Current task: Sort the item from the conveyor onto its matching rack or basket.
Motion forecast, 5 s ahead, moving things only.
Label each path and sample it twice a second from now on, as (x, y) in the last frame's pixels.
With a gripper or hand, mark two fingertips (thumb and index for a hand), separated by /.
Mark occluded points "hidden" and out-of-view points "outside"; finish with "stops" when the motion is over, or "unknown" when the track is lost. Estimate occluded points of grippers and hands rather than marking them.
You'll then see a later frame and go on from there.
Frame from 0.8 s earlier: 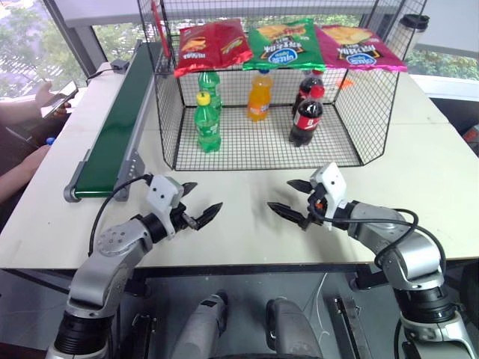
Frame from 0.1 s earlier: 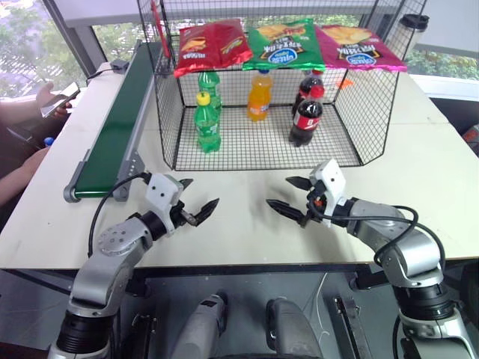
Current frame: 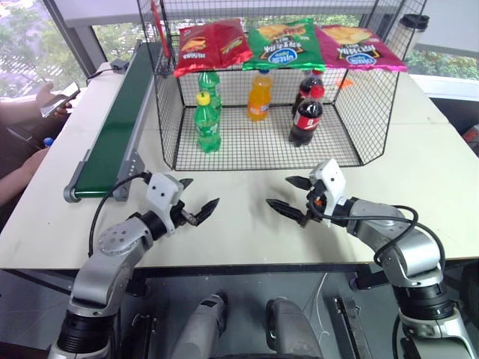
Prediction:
orange soda bottle with blue cap: (58, 160) (86, 115) (114, 70) (138, 37) (129, 53) (121, 69) (109, 91) (95, 117) (85, 144) (110, 141) (173, 142)
left gripper: (194, 179)/(220, 197) (193, 179)/(219, 197) (192, 178)/(218, 196) (191, 177)/(218, 195) (160, 164)/(192, 180) (129, 150)/(165, 165) (90, 163)/(127, 170) (71, 162)/(111, 166) (75, 160)/(115, 164) (113, 151)/(150, 157) (182, 155)/(210, 169)
right gripper: (285, 178)/(266, 200) (281, 175)/(262, 197) (277, 172)/(258, 195) (273, 168)/(254, 192) (263, 167)/(247, 194) (253, 165)/(240, 197) (247, 168)/(235, 200) (246, 166)/(233, 199) (245, 163)/(232, 196) (245, 160)/(231, 193) (243, 157)/(229, 191)
human hand on the left: (50, 148)/(55, 156) (79, 101)/(85, 104) (107, 54)/(115, 52) (132, 20)/(140, 14) (84, 99)/(89, 100) (36, 178)/(39, 186) (28, 182)/(32, 192) (25, 183)/(29, 193) (30, 179)/(33, 189) stops

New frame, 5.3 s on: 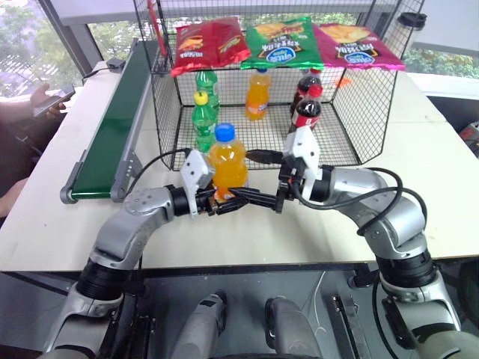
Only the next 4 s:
orange soda bottle with blue cap: (228, 165) (238, 172) (242, 175) (248, 166) (255, 131) (260, 125) (263, 125) (266, 126) (268, 127)
left gripper: (236, 177)/(253, 198) (242, 179)/(259, 203) (244, 179)/(261, 206) (232, 170)/(251, 198) (193, 161)/(220, 180) (190, 165)/(220, 179) (192, 167)/(220, 181) (196, 170)/(225, 185) (199, 178)/(227, 192)
right gripper: (242, 155)/(228, 189) (242, 152)/(226, 183) (244, 152)/(227, 180) (250, 144)/(232, 166) (264, 112)/(242, 124) (270, 108)/(248, 116) (273, 101)/(247, 110) (286, 104)/(256, 115) (281, 151)/(257, 170)
human hand on the left: (28, 178)/(32, 188) (28, 178)/(32, 188) (28, 178)/(32, 188) (28, 178)/(32, 188) (27, 180)/(30, 190) (24, 182)/(27, 192) (20, 185)/(24, 194) (24, 183)/(28, 192) (28, 181)/(31, 190)

